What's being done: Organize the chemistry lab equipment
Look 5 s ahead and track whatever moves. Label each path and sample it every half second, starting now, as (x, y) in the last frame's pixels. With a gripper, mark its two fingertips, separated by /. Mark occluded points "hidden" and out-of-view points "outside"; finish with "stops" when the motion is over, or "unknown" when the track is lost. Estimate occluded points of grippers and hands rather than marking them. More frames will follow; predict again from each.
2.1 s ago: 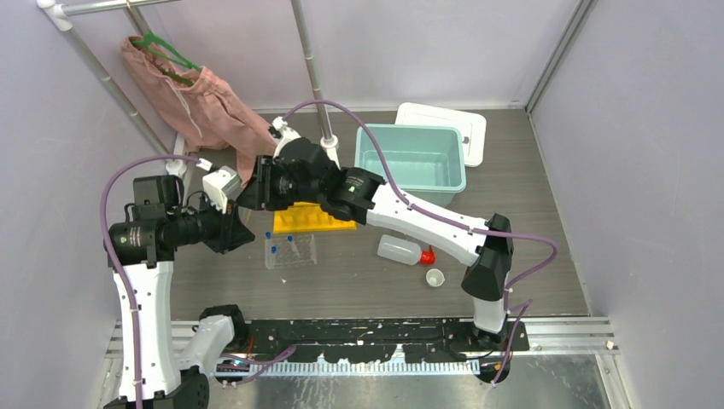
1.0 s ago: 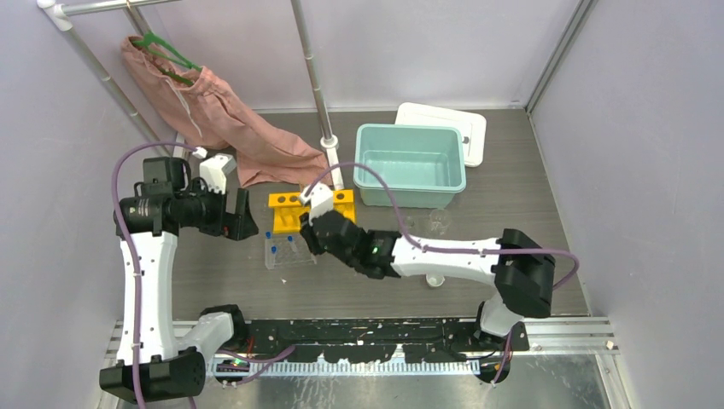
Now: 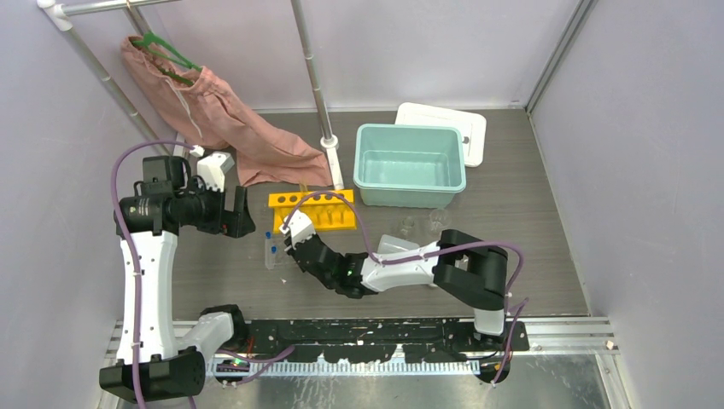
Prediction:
small clear glass jar: (408, 226) (408, 226) (408, 226) (408, 226) (408, 226) (408, 226) (408, 226) (408, 225) (403, 211) (393, 150) (385, 158)
robot's right gripper: (294, 244)/(298, 241) (293, 249)/(297, 246) (295, 251)/(299, 248) (299, 243)/(314, 234) (385, 192)/(406, 195) (407, 218)/(421, 221) (410, 222)/(420, 224) (409, 222)/(413, 222) (406, 205)/(410, 206) (403, 140)/(407, 141) (386, 149)/(389, 151)

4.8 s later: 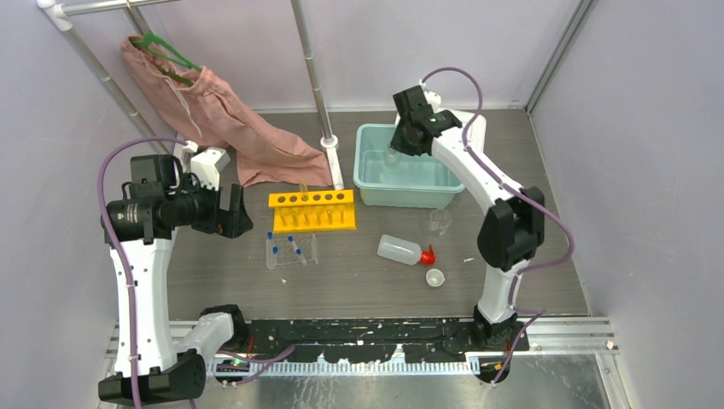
small clear glass jar: (391, 157) (372, 160) stops
clear glass flask: (438, 223) (438, 223) (438, 223) (438, 223) (438, 223) (438, 223) (437, 223) (437, 224) (442, 217) (439, 174) (430, 158)
robot's right gripper: (396, 148)/(399, 149) (377, 152)/(380, 154) (387, 155)/(392, 160) (399, 142)/(413, 151) (416, 160)/(430, 166) (431, 212)/(441, 216) (428, 216)/(436, 219) (431, 217)/(435, 218) (440, 215)/(442, 216) (443, 150)/(445, 150) (426, 149)/(427, 150)

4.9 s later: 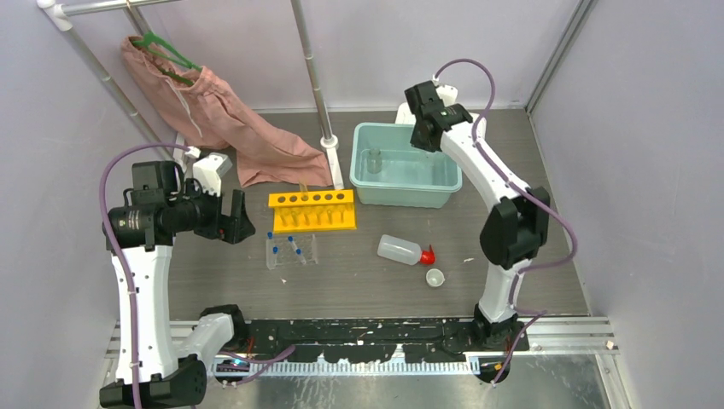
clear glass flask: (430, 157) (428, 168) stops
robot's right gripper: (425, 145)/(427, 146) (425, 163)/(426, 163) (416, 160)/(433, 164) (383, 162)/(419, 162) (384, 247)/(413, 233) (379, 253)/(405, 237) (385, 252)/(411, 234) (394, 253)/(418, 234) (399, 242)/(414, 229) stops

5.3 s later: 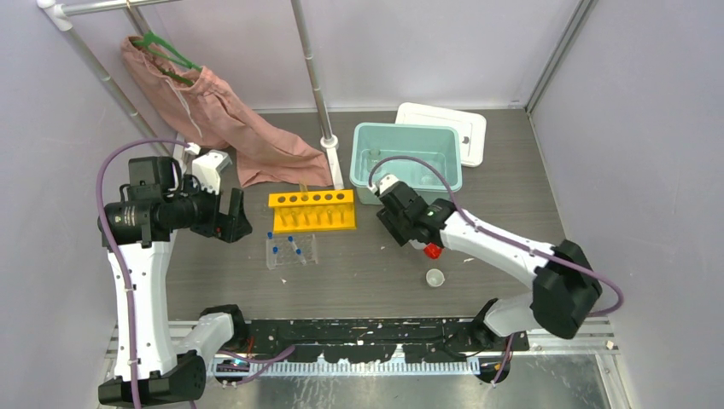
wash bottle with red cap: (417, 237) (414, 206) (407, 176) (404, 164) (395, 171) (391, 176) stops
robot's right gripper: (403, 231)/(419, 218) (398, 191)/(417, 176) (394, 166)/(409, 151) (386, 161)/(400, 146) (379, 175)/(397, 156) (381, 152)/(415, 148) (418, 248)/(438, 252) (427, 278)/(442, 281) (422, 274)/(433, 277) (429, 271)/(430, 271) (420, 156)/(421, 156)

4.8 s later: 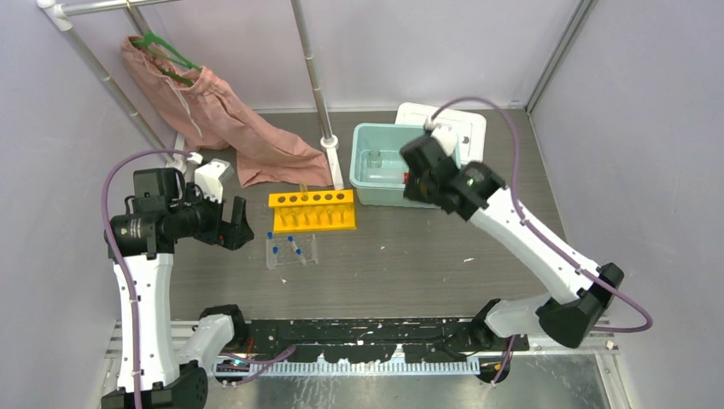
small white cup: hidden (423, 169) (421, 174) hidden (428, 183) stops
white plastic lid: (440, 132) (440, 132) (440, 132) (440, 132) (440, 132) (440, 132) (440, 132) (440, 132) (440, 132) (442, 132) (452, 122)
robot's right gripper: (411, 189)/(413, 189) (415, 169)/(416, 169) (414, 182)/(415, 183) (415, 200)/(416, 200) (403, 160)/(425, 164) (492, 119)/(510, 134) (479, 152)/(493, 164) (473, 163)/(484, 174) (474, 165)/(477, 170) (473, 166)/(473, 167) (494, 148)/(494, 148)

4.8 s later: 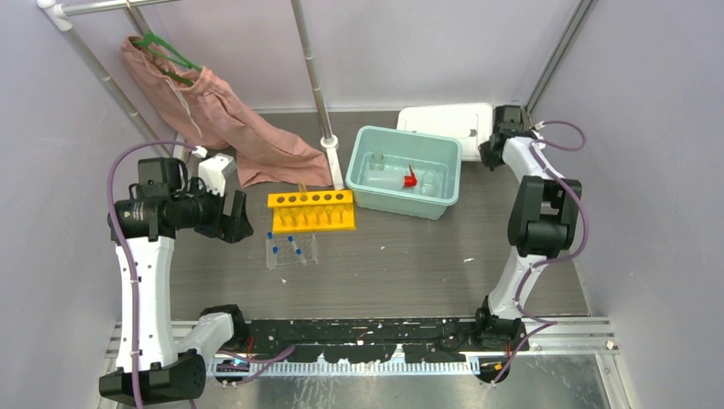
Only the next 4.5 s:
white plastic lid: (445, 132) (468, 101) (479, 70) (408, 114) (331, 172) (327, 180) (318, 183) (295, 167) (279, 157) (279, 157)
robot's left gripper: (225, 219)/(252, 229) (228, 222)/(253, 232) (239, 194)/(263, 209) (252, 178)/(275, 193) (260, 148)/(282, 163) (275, 176)/(287, 187) (280, 186)/(283, 189) (252, 169)/(256, 173) (228, 161)/(232, 168) (242, 164)/(244, 169)
robot's right gripper: (485, 161)/(485, 161) (509, 139)/(509, 139) (531, 118)/(531, 118) (455, 131)/(455, 131) (404, 166)/(404, 166) (401, 168)/(401, 168) (393, 167)/(400, 171) (394, 141)/(412, 158) (384, 125)/(387, 153) (349, 132)/(352, 160)

